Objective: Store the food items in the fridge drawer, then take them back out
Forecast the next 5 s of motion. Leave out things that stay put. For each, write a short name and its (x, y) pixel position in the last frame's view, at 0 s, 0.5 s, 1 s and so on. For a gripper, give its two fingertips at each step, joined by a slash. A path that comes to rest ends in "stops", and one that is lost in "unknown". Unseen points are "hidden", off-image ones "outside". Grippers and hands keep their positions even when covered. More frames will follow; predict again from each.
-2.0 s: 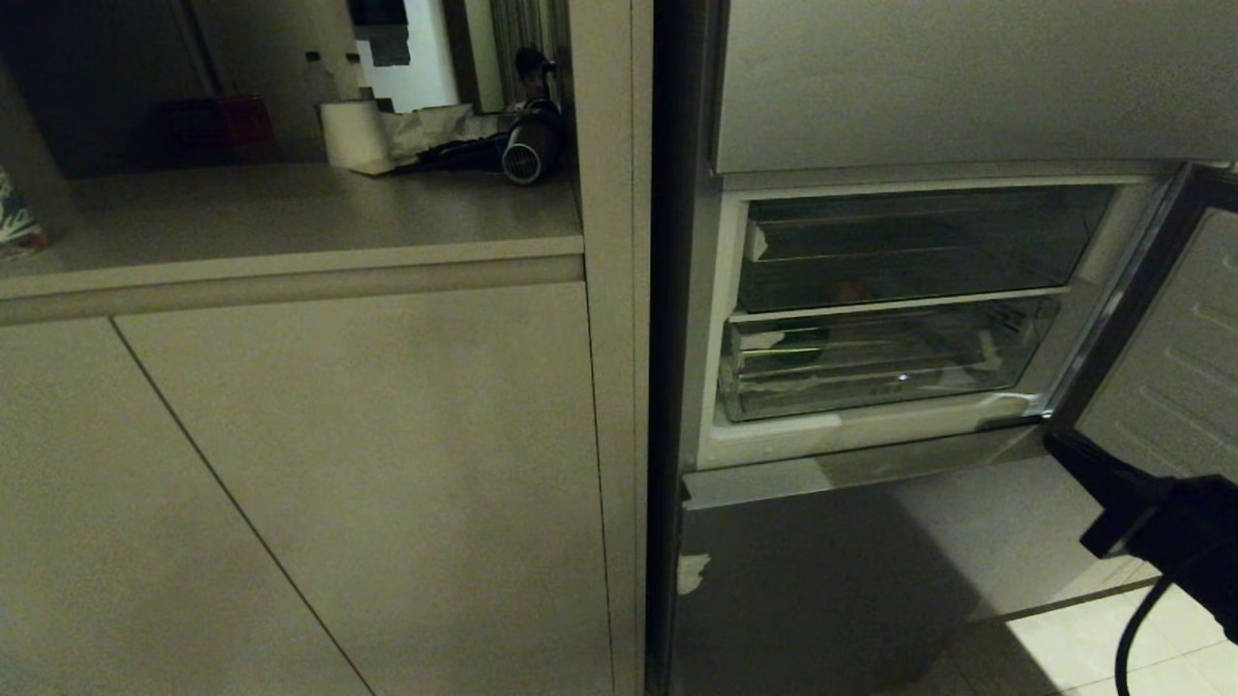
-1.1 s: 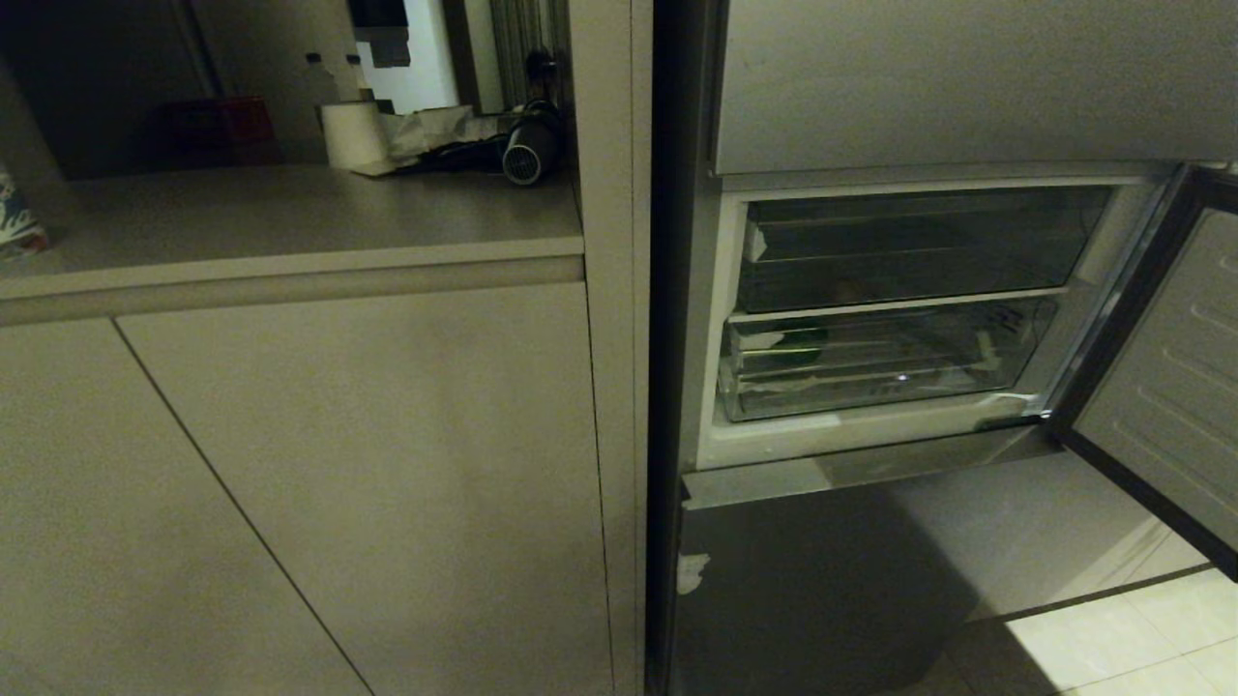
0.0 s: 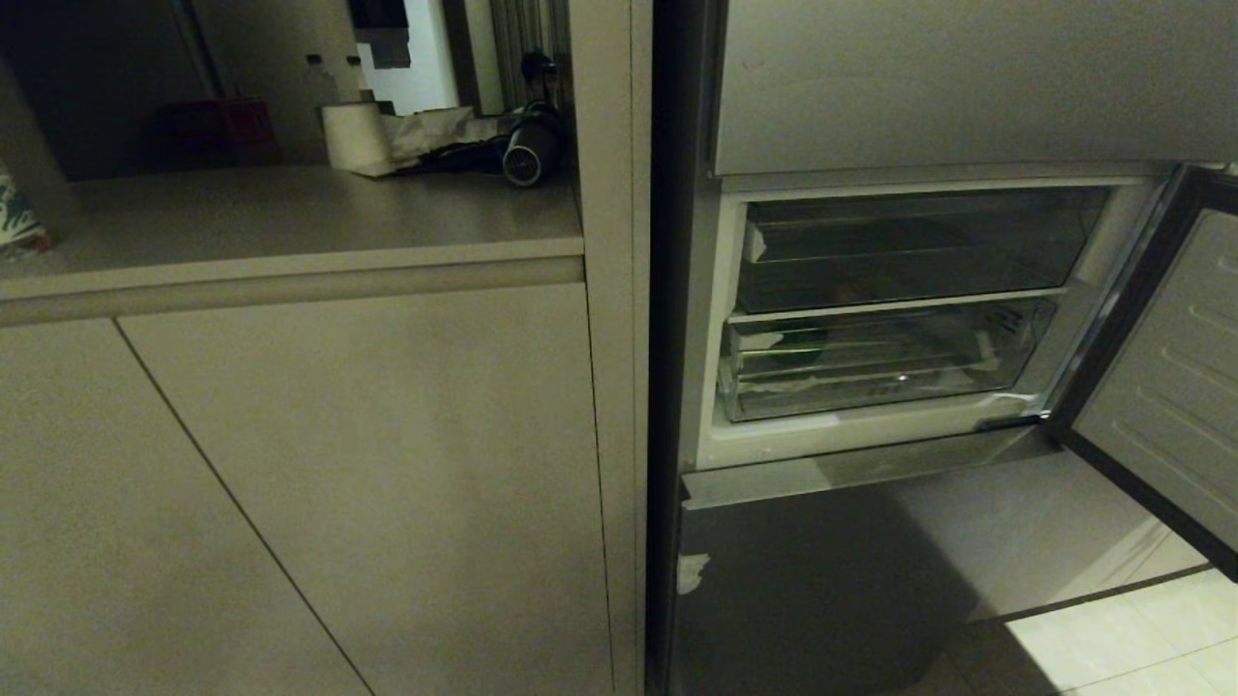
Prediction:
silver fridge door: (1172, 356) (1132, 348) (1057, 348) (1029, 350) stops

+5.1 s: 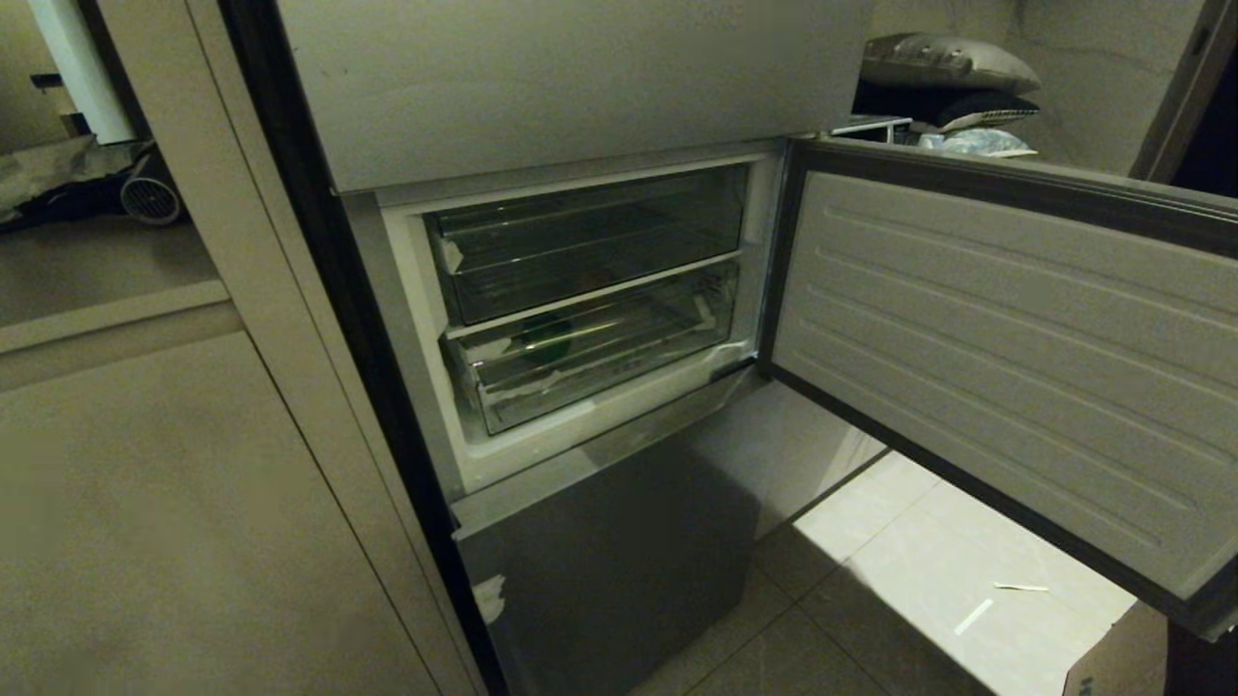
silver fridge door: (1029, 350) (1029, 350) (1029, 350) (1030, 355) (1031, 368) (1030, 394) (1017, 418) (988, 428) (954, 431) (919, 434) (868, 430)
robot's right gripper: outside outside outside outside outside outside outside outside (1117, 337)/(1118, 337) (969, 293)/(970, 294) (854, 258)/(855, 258)

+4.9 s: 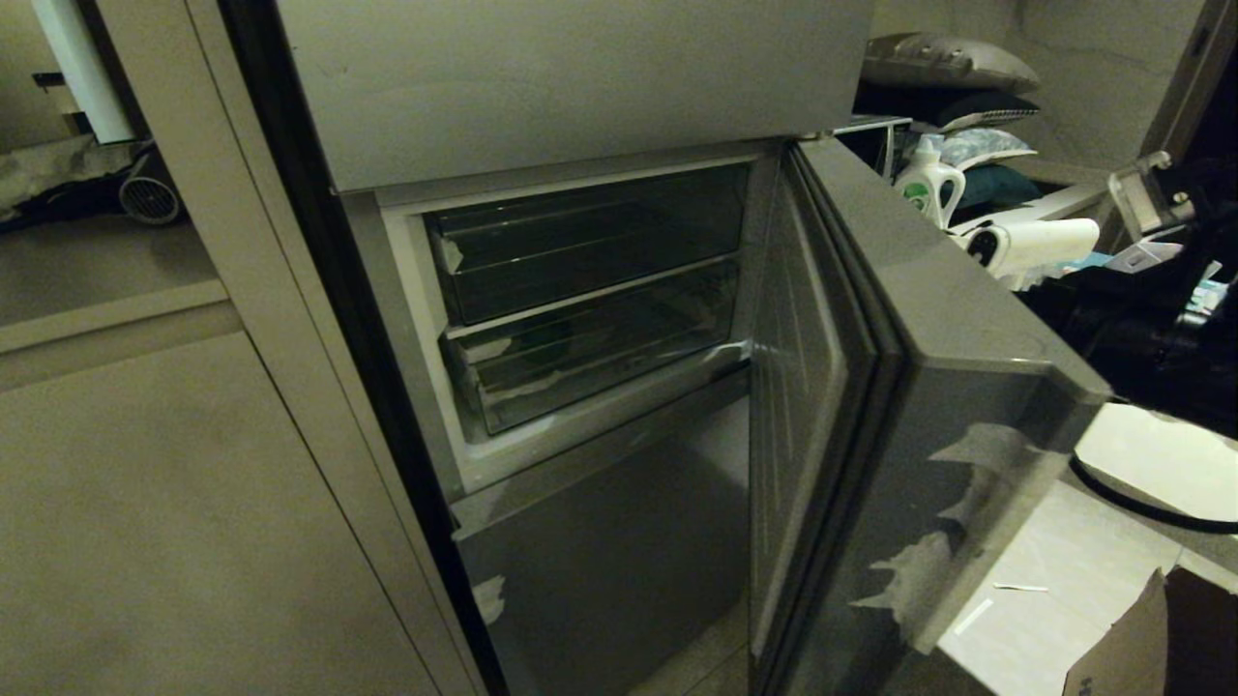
silver fridge door: (894, 437) (797, 412) (700, 387) (618, 363) (598, 341) (586, 321) stops
robot's right gripper: (886, 260)/(887, 260) (747, 260)/(747, 260) (692, 281)/(693, 281) (675, 258)/(676, 258) (610, 243)/(611, 243) (607, 251)/(609, 251) (604, 277)/(606, 276) (652, 317)/(654, 316) (712, 354)/(714, 353) (778, 369)/(779, 368) (835, 416)/(837, 415)

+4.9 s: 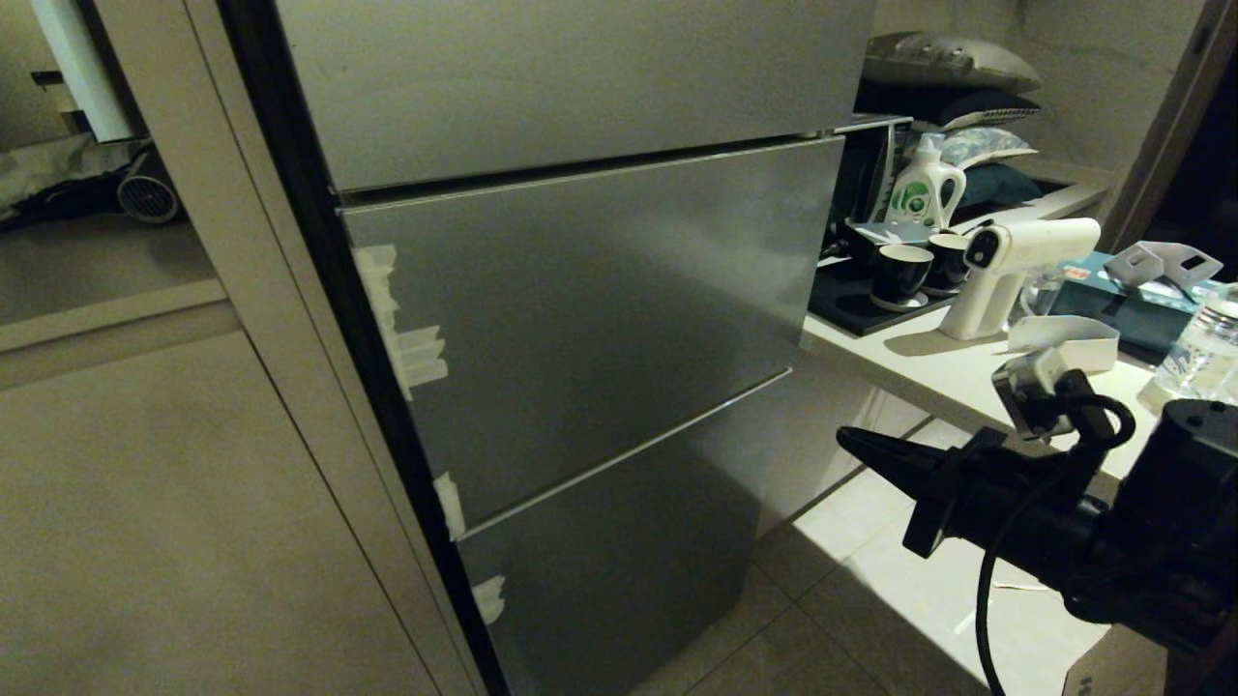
robot's right gripper: (828, 412)/(829, 411) (937, 446)/(939, 445) (1120, 582)/(1122, 581) (1183, 694)/(1184, 693) outside outside outside stops

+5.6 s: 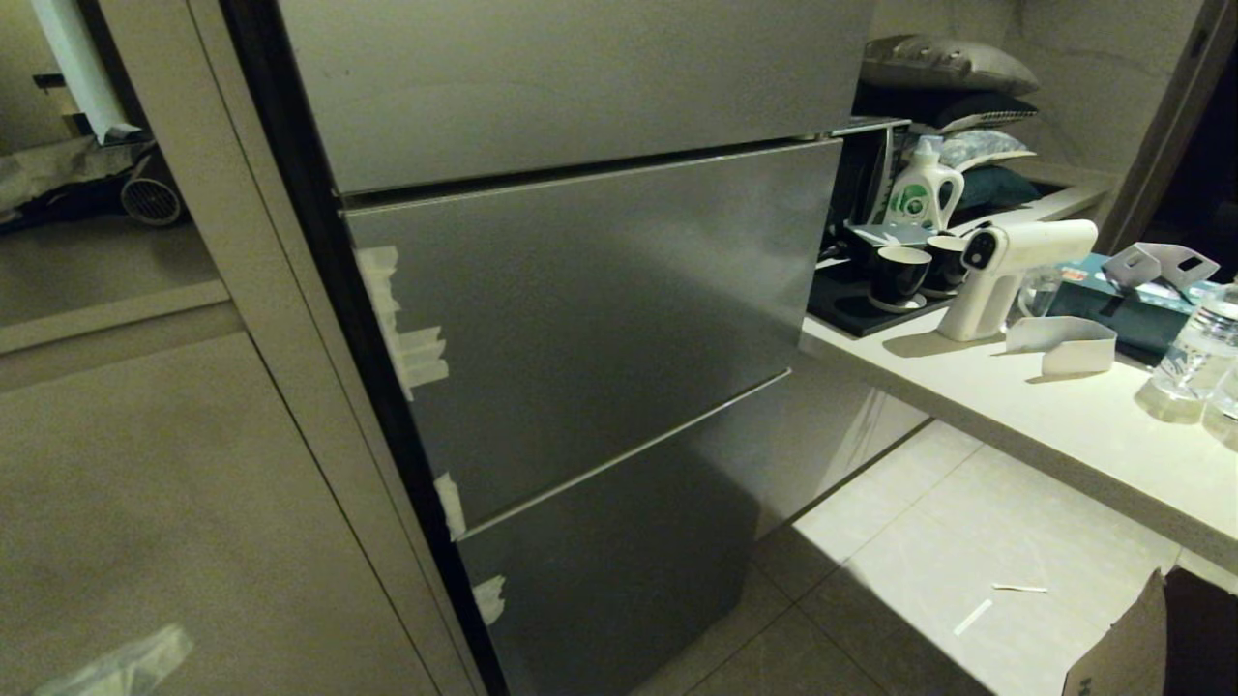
robot's left gripper: (156, 608)/(160, 608) (219, 454)/(222, 453) (147, 438)/(151, 436) (135, 468)/(139, 466) (124, 473)/(129, 471) (141, 397)/(145, 394) (249, 360)/(251, 357) (303, 315)/(305, 312) (300, 319)/(302, 316) (310, 297)/(311, 294) (335, 304)/(336, 302)

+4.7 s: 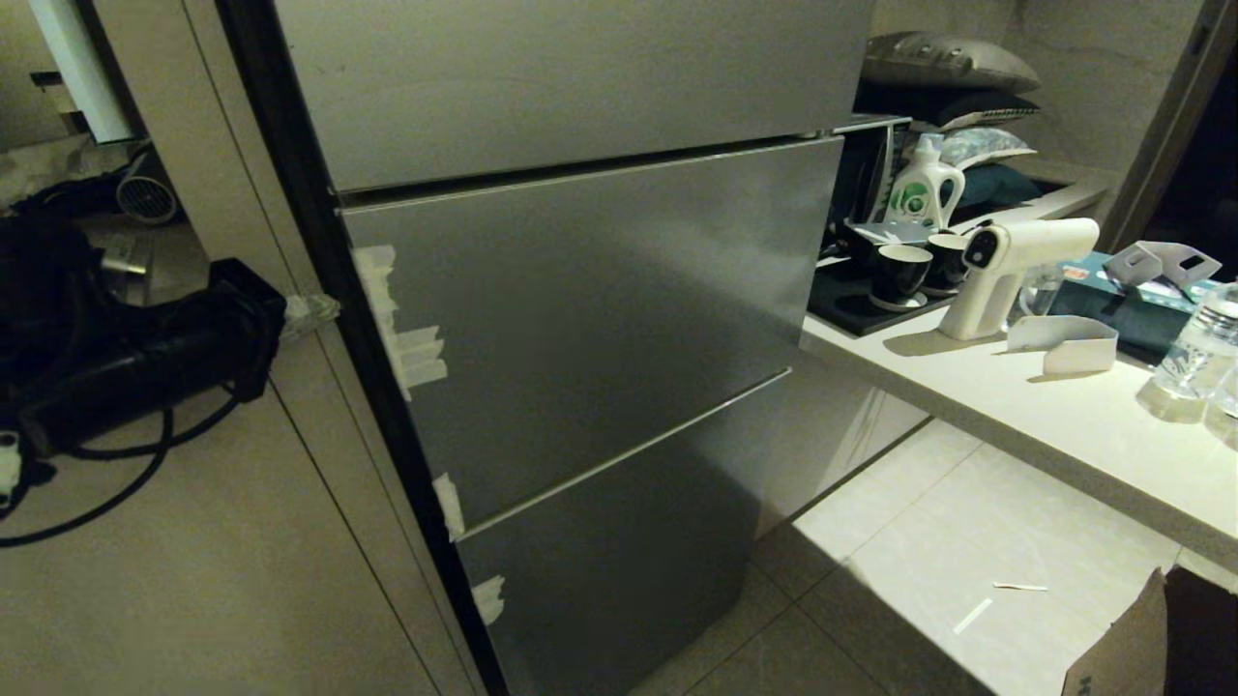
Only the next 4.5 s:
silver fridge door: (586, 321) (586, 321) (586, 321) (586, 321) (586, 321) (586, 321) (596, 333) (610, 352) (667, 394) (896, 437)
robot's left gripper: (325, 300)/(326, 297) (336, 308)/(338, 305) (337, 315)/(338, 312) (369, 308)/(370, 306) (394, 309)/(395, 307) (399, 325)/(400, 323) (422, 344)/(423, 341) (458, 386)/(459, 384) (548, 475)/(550, 473) (536, 557)/(538, 556)

